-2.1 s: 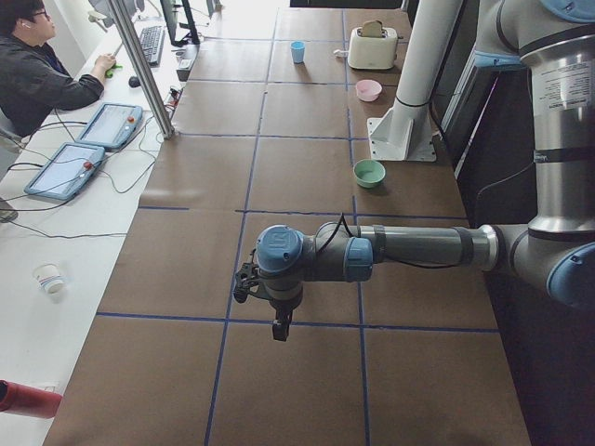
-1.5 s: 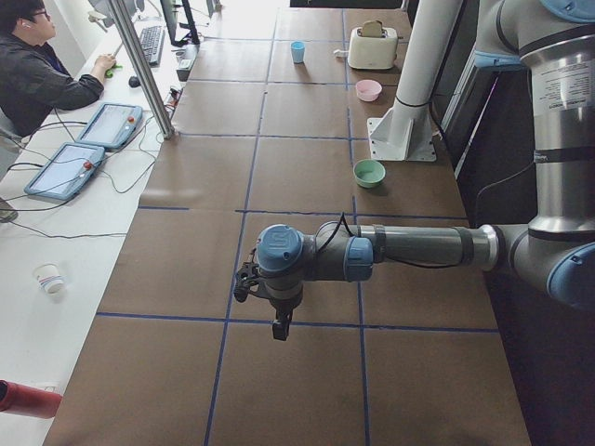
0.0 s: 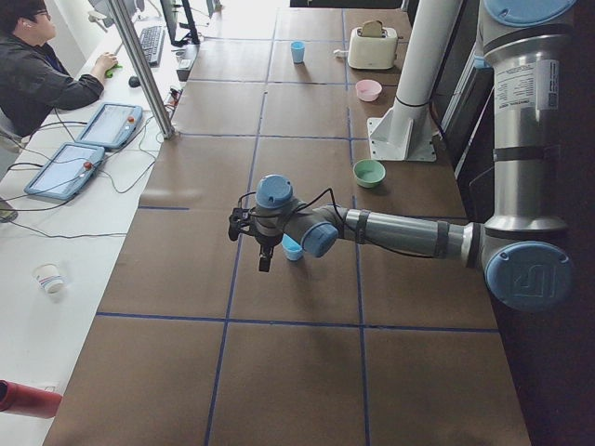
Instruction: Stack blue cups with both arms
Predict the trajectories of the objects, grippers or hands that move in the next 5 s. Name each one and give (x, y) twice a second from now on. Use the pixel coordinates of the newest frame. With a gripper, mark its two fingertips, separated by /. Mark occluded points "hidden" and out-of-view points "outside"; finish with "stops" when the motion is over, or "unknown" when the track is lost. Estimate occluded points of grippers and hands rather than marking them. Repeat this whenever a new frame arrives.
light blue cup: (293, 246) (293, 246) (293, 246) (293, 246) (292, 242) (285, 209) (288, 178) (293, 148) (298, 126) stops
robot's left gripper: (266, 267)/(270, 241) (282, 261)/(284, 236) (292, 266)/(294, 241) (296, 266)/(297, 245) (297, 255)/(297, 253) (291, 228)/(291, 227) (284, 165)/(284, 164) (297, 134)/(297, 134) (299, 131)/(299, 130) (301, 133)/(301, 128) (296, 134)/(295, 118)

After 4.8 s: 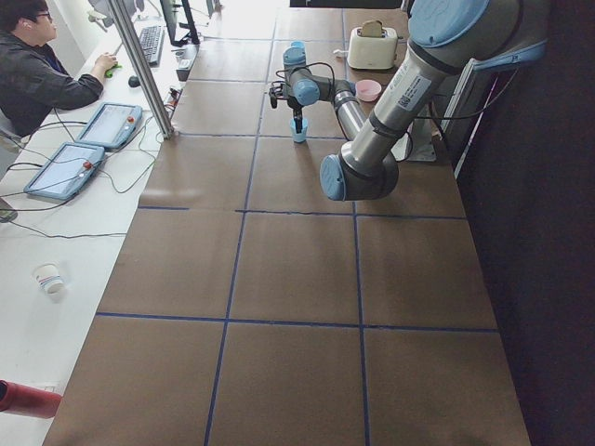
light blue cup: (297, 52) (297, 52) (297, 52) (297, 52) (297, 52) (297, 52) (297, 52) (297, 52) (297, 52) (282, 60) (283, 76)
robot's left gripper: (299, 132)/(298, 120) (287, 147)/(289, 130) (258, 206)/(269, 186) (265, 294)/(276, 264) (288, 320)/(295, 287) stops
robot's right gripper: (306, 2)/outside (303, 2)/outside (300, 2)/outside (293, 4)/outside (293, 19)/(292, 11) (292, 36)/(292, 28) (296, 45)/(295, 37) (297, 49)/(296, 44) (295, 48)/(294, 48) (279, 53)/(279, 53) (278, 71)/(278, 71)

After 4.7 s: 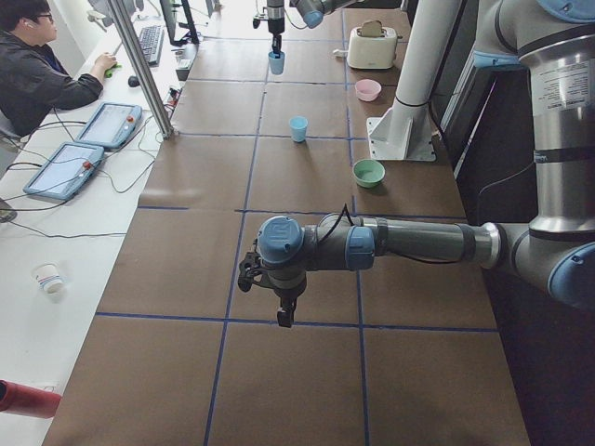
light blue cup: (276, 63) (287, 84) (298, 105) (300, 115) (299, 122) stops
robot's left gripper: (291, 320)/(298, 287) (291, 320)/(298, 287) (292, 320)/(298, 287) (292, 321)/(298, 288) (292, 321)/(298, 288) (292, 323)/(299, 290) (292, 324)/(298, 290) (291, 324)/(298, 290) (293, 326)/(300, 292) (291, 334)/(299, 301) (290, 338)/(298, 305)
robot's right gripper: (276, 60)/(277, 59) (282, 81)/(283, 81) (299, 103)/(299, 102) (303, 109)/(303, 109) (299, 111)/(303, 106) (291, 104)/(295, 92) (271, 63)/(271, 53) (279, 26)/(276, 17) (298, 4)/outside (307, 1)/outside (308, 2)/outside

